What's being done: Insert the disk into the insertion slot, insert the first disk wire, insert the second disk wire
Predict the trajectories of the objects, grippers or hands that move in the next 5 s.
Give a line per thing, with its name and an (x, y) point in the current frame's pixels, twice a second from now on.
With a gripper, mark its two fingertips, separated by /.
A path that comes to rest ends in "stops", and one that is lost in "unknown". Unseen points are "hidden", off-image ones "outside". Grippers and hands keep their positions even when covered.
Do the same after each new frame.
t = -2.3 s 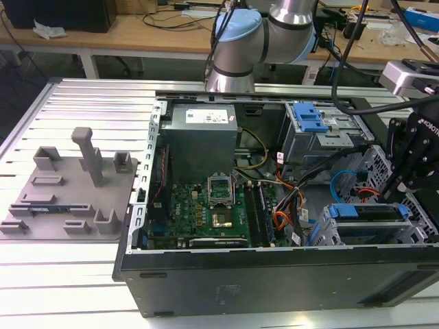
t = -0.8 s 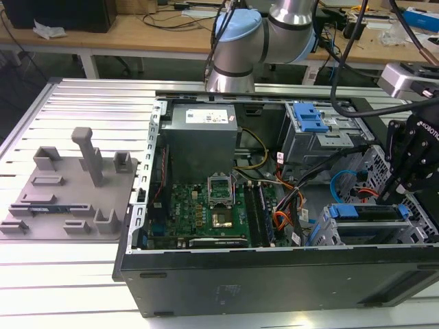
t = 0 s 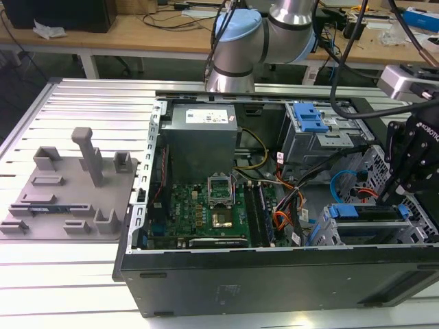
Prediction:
gripper: (389, 198)/(392, 202) (389, 199)/(392, 202) (389, 199)/(392, 203) (389, 200)/(391, 204) (388, 201)/(390, 204) (388, 202)/(390, 205) (387, 203)/(389, 206) (386, 204)/(389, 208) (385, 199)/(392, 210) (391, 190)/(399, 201) (396, 182)/(404, 193)

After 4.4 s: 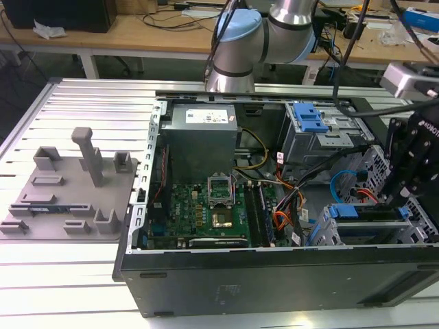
gripper: (389, 193)/(397, 203) (396, 182)/(404, 193) (396, 182)/(404, 193) (396, 182)/(404, 193) (396, 182)/(404, 192) (396, 182)/(404, 192) (393, 178)/(401, 188) (389, 170)/(398, 178) (382, 168)/(390, 175) (385, 169)/(396, 177) (385, 170)/(396, 178)

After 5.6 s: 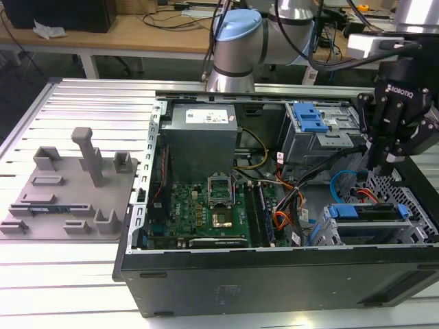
gripper: (373, 168)/(384, 175) (370, 167)/(380, 174) (363, 169)/(374, 175) (361, 171)/(372, 178) (357, 172)/(367, 178) (356, 172)/(366, 178) (356, 172)/(366, 178) (358, 173)/(364, 177) (359, 174)/(362, 176) (361, 174)/(364, 176) (365, 174)/(368, 176)

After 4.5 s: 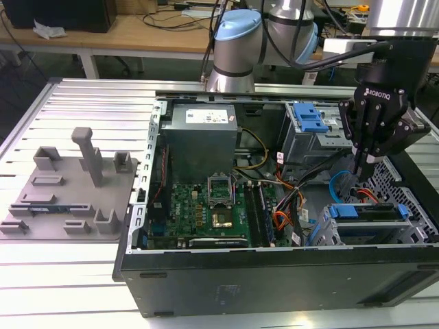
gripper: (361, 174)/(364, 176) (365, 174)/(368, 176) (362, 173)/(364, 175) (356, 171)/(358, 173) (358, 170)/(360, 172) (367, 169)/(370, 171) (364, 167)/(366, 170) (365, 170)/(367, 173) (364, 174)/(366, 177) (367, 183)/(369, 186) (371, 191)/(373, 194)

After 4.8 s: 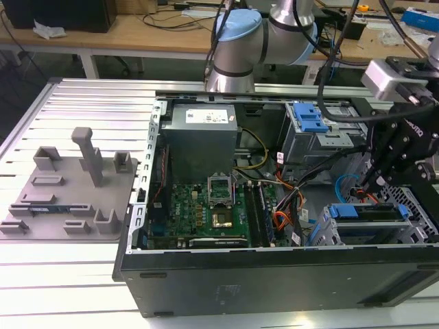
gripper: (370, 188)/(372, 192) (372, 192)/(374, 195) (372, 192)/(374, 196) (372, 193)/(374, 196) (373, 195)/(375, 199) (373, 196)/(375, 200) (373, 197)/(376, 201) (374, 198)/(376, 202) (373, 199)/(376, 203) (372, 202)/(374, 205) (371, 204)/(373, 208)

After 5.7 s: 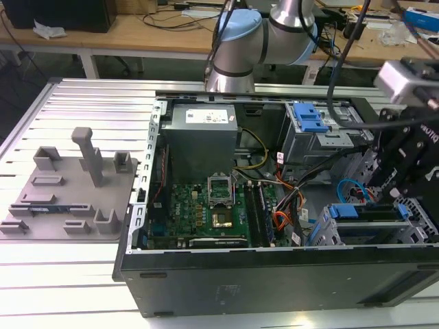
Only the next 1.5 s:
gripper: (373, 190)/(382, 205) (379, 177)/(389, 193) (381, 182)/(385, 188) (383, 184)/(383, 185)

